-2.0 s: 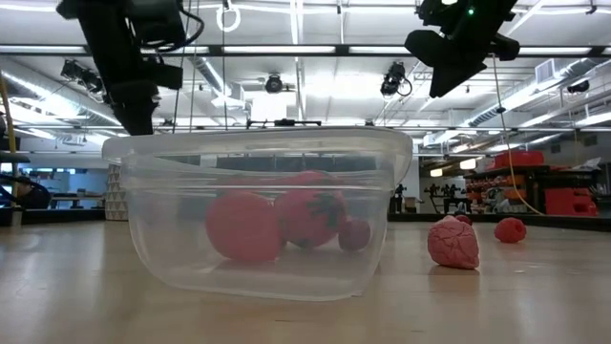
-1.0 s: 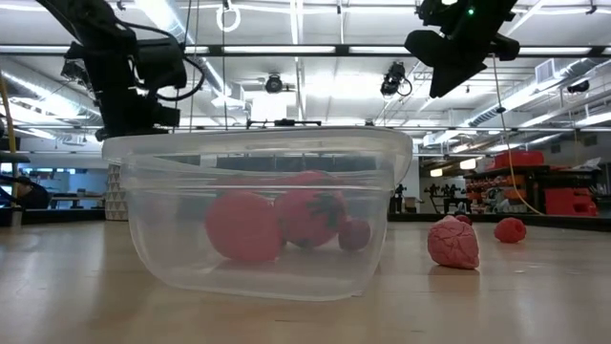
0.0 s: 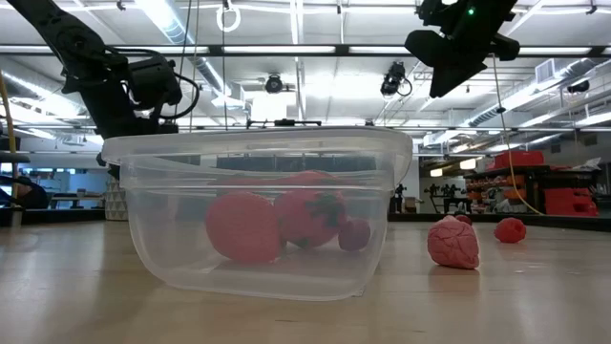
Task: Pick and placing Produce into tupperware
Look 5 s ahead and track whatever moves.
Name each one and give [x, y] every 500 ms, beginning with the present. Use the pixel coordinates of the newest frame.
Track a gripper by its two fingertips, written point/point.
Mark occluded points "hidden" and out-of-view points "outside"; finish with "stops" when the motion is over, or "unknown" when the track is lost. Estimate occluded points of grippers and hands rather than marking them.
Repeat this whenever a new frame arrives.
large red strawberry: [244, 226] [244, 226] [244, 226] [244, 226] [244, 226] [244, 226] [245, 226] [246, 226] [248, 225] [213, 228] [204, 229]
purple striped onion: hidden hidden hidden hidden hidden hidden [250, 71] [256, 111] [262, 151] [265, 193] [262, 209]
robot's left gripper: [149, 199]/[163, 204] [162, 210]/[174, 215] [174, 216]/[186, 222] [176, 215]/[188, 221] [187, 210]/[199, 214] [266, 148]/[270, 136] [270, 86]/[254, 48] [300, 153]/[285, 116] [301, 175]/[283, 134] [327, 96]/[312, 39] [252, 36]/outside
robot's right gripper: [432, 96]/[437, 95] [432, 96]/[437, 95] [432, 96]/[438, 95] [432, 96]/[438, 95] [432, 96]/[438, 95] [432, 96]/[438, 95] [431, 96]/[437, 95] [430, 96]/[437, 96] [435, 114]/[442, 115] [429, 112]/[436, 114] [408, 103]/[414, 107]

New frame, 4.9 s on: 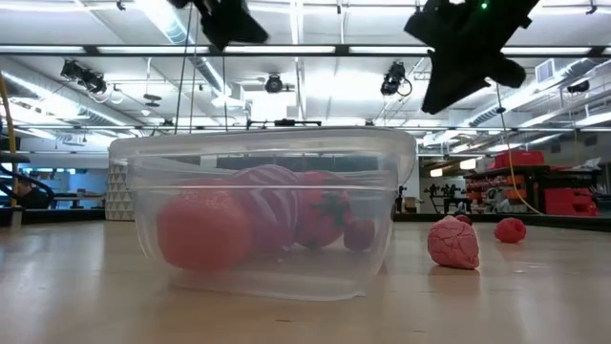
dark red cherry: [462, 224] [462, 224] [462, 224] [462, 224] [463, 224] [466, 226] [466, 226] hidden hidden hidden [393, 227]
robot's left gripper: [265, 39]/outside [236, 53]/[230, 32] [238, 67]/[236, 53] [238, 70]/[236, 58] [234, 76]/[232, 65] [237, 87]/[235, 78] [241, 104]/[238, 98] [244, 101]/[239, 97] [222, 78]/[227, 84] [206, 52]/[213, 53] [203, 56]/[210, 57]
robot's right gripper: [422, 110]/[429, 112] [380, 100]/[390, 110] [401, 152]/[416, 156] [416, 159]/[431, 163] [430, 186]/[448, 187] [443, 222]/[461, 219] [444, 224]/[463, 222] [444, 227]/[454, 226] [444, 226]/[445, 226] [362, 142]/[362, 142] [320, 60]/[320, 61]

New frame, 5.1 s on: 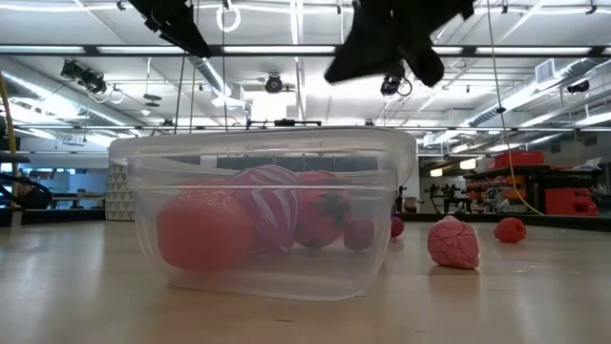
dark red cherry: [393, 227] [411, 228] [405, 228] stops
robot's right gripper: [326, 77]/[329, 79] [363, 152]/[379, 159] [389, 168]/[401, 173] [388, 184]/[405, 192] [359, 157]/[373, 167] [326, 152]/[341, 156] [335, 223]/[351, 221] [335, 229]/[349, 229] [331, 208]/[341, 209] [306, 87]/[315, 104] [327, 173]/[337, 184]

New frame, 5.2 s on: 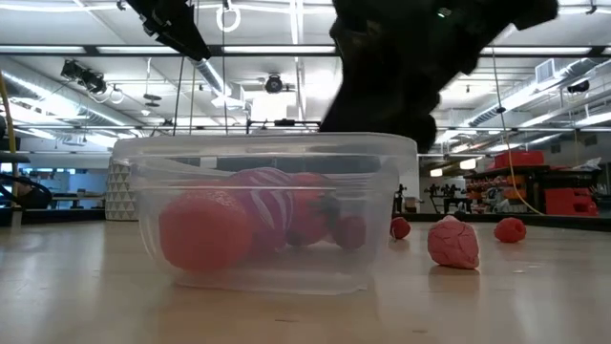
clear plastic tupperware: [265, 211] [265, 211] [281, 185] [301, 153] [356, 181] [387, 209] stops
large red strawberry: [206, 230] [206, 230] [221, 205] [241, 172] [370, 205] [452, 235] stops
red tomato with green stem: [305, 208] [305, 208] [303, 201] [301, 193] hidden hidden hidden hidden hidden hidden hidden
purple striped onion: [255, 210] [255, 210] [259, 194] [264, 173] [307, 196] [334, 217] stops
robot's right gripper: [311, 148]/[325, 163] [327, 171]/[339, 175] [330, 182]/[343, 186] [321, 231]/[335, 231] [318, 219]/[330, 220] [326, 224]/[331, 225] [338, 197]/[349, 198] [344, 220]/[355, 220] [338, 225]/[352, 227] [339, 226]/[353, 228] [342, 233]/[357, 234]

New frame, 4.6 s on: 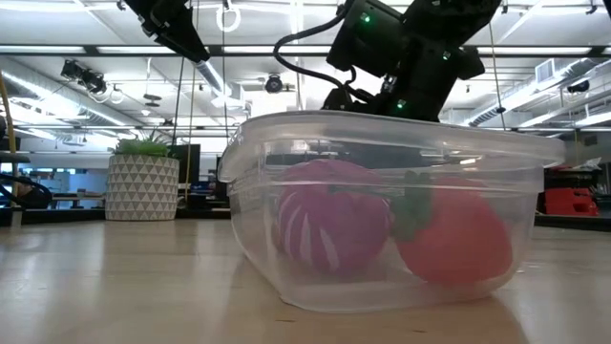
robot's right gripper: [339, 226]/[353, 228] [343, 240]/[357, 240] [347, 245]/[358, 244] [343, 217]/[349, 218] [313, 181]/[320, 186] [286, 90]/[293, 103] [335, 118]/[351, 139] [421, 145]/[434, 162] [484, 173]/[502, 172] [492, 220]/[514, 215] [499, 239]/[521, 235]

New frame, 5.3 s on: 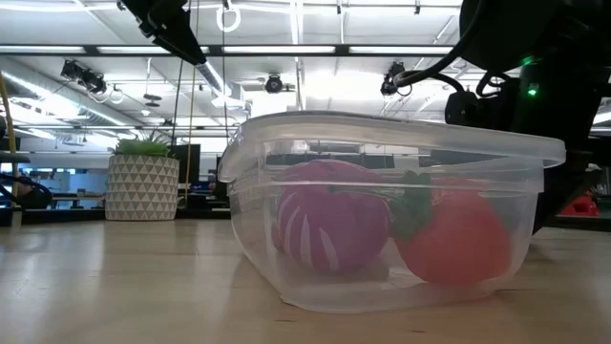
robot's right gripper: [498, 243]/[520, 239] [490, 239]/[505, 237] [368, 158]/[381, 164] [334, 111]/[342, 125] [343, 132]/[355, 146] [375, 187]/[391, 187] [385, 203]/[403, 204] [398, 235]/[415, 234] [394, 231]/[405, 231] [343, 172]/[355, 176] [339, 124]/[352, 138]

